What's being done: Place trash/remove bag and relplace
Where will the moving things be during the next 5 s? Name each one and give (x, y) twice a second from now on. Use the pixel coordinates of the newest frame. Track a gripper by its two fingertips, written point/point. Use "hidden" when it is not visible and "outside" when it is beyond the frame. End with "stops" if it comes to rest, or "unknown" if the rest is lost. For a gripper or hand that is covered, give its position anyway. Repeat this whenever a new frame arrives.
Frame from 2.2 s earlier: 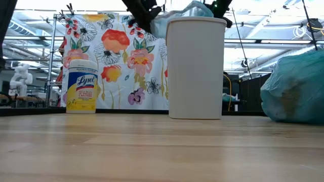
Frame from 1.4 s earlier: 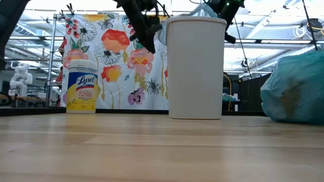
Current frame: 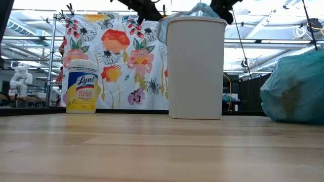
robot's left gripper: (163, 20)/(163, 20) (169, 18)/(169, 18) (163, 23)/(163, 23) (156, 30)/(156, 30) (157, 35)/(157, 35) (154, 49)/(154, 49) (148, 32)/(148, 32) (146, 25)/(146, 25) (140, 25)/(140, 25) (145, 25)/(146, 24) (143, 32)/(146, 29)
robot's right gripper: (203, 17)/(206, 23) (208, 20)/(208, 20) (213, 8)/(213, 8) (214, 7)/(214, 7) (218, 12)/(218, 12) (214, 29)/(214, 29) outside outside outside (206, 6)/(206, 6) (197, 7)/(198, 13)

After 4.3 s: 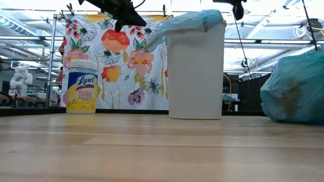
robot's left gripper: (145, 24)/(145, 24) (144, 29)/(145, 27) (146, 35)/(149, 32) (156, 47)/(158, 43) (159, 38)/(159, 38) (159, 31)/(159, 31) (158, 33)/(159, 32) (158, 33)/(158, 32) (158, 32)/(159, 31) (160, 35)/(161, 34) (165, 44)/(166, 44)
robot's right gripper: (212, 0)/(212, 0) (199, 4)/(200, 7) (197, 7)/(199, 13) (198, 11)/(200, 18) (197, 3)/(198, 9) (196, 16)/(197, 21) (197, 21)/(197, 21) (203, 27)/(203, 27) (199, 40)/(199, 40) stops

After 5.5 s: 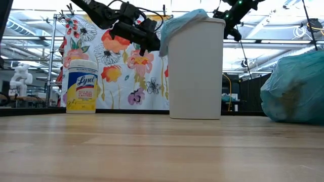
empty light blue bin liner: (190, 27) (191, 26) (192, 25) (193, 25) (193, 25) (193, 25) (193, 25) (192, 26) (197, 24) stops
robot's left gripper: (167, 47)/(167, 47) (171, 46)/(171, 46) (169, 50)/(169, 50) (164, 46)/(165, 45) (159, 29)/(159, 29) (154, 38)/(154, 38) (162, 47)/(162, 46) (167, 51)/(167, 51) (167, 46)/(167, 45) stops
robot's right gripper: (208, 44)/(208, 44) (214, 50)/(214, 50) (221, 44)/(221, 44) (233, 39)/(235, 40) (254, 23)/(254, 23) (238, 16)/(238, 16) (226, 37)/(226, 37) (218, 53)/(218, 53) (232, 36)/(232, 36) (233, 22)/(233, 22) (230, 22)/(230, 22)

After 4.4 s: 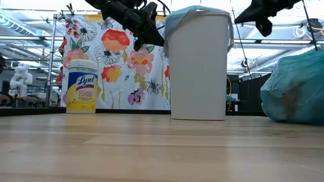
empty light blue bin liner: (197, 24) (197, 24) (197, 24) (197, 24) (197, 24) (197, 24) (197, 24) (196, 25) (200, 22) (201, 21) (202, 20)
robot's right gripper: (235, 23)/(235, 23) (229, 21)/(229, 21) (235, 30)/(235, 30) (235, 14)/(235, 14) (225, 5)/(224, 9) outside/(221, 3) (221, 9)/(219, 14) (220, 19)/(218, 22) (219, 12)/(218, 13) (218, 7)/(217, 9) (225, 2)/(225, 2)

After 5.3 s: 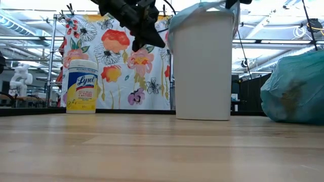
empty light blue bin liner: (202, 19) (202, 24) (202, 22) (202, 22) (202, 23) (202, 23) (202, 24) (202, 24) (200, 26) (198, 25) (197, 27)
robot's left gripper: (164, 45)/(164, 45) (157, 50)/(157, 50) (150, 40)/(150, 40) (153, 30)/(153, 29) (161, 37)/(161, 37) (163, 34)/(163, 34) (157, 41)/(157, 40) (168, 47)/(168, 46) (155, 66)/(155, 66) (167, 33)/(167, 33) (171, 51)/(171, 51)
robot's right gripper: (228, 7)/(228, 7) (228, 37)/(228, 37) (218, 18)/(218, 19) (219, 6)/(223, 13) (244, 7)/(247, 11) (258, 16)/(258, 16) (241, 25)/(241, 25) (234, 37)/(234, 37) (236, 45)/(236, 45) (228, 32)/(228, 32) (227, 49)/(227, 49)

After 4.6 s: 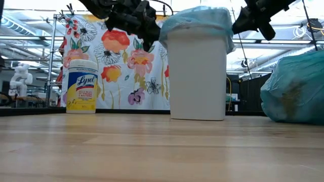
empty light blue bin liner: (197, 25) (196, 28) (195, 31) stops
robot's left gripper: (169, 36)/(169, 36) (170, 54)/(170, 54) (160, 48)/(160, 48) (143, 22)/(143, 22) (134, 16)/(133, 16) (119, 44)/(119, 44) (108, 62)/(108, 62) (104, 68)/(104, 68) (87, 58)/(86, 58) (76, 64)/(76, 64) (72, 66)/(72, 66)
robot's right gripper: (227, 34)/(227, 34) (227, 51)/(227, 51) (231, 32)/(231, 32) (242, 16)/(242, 16) (238, 14)/(238, 14) (244, 37)/(244, 37) (247, 52)/(247, 52) (260, 49)/(260, 49) (266, 45)/(266, 45) (263, 53)/(263, 53) (263, 54)/(263, 54)

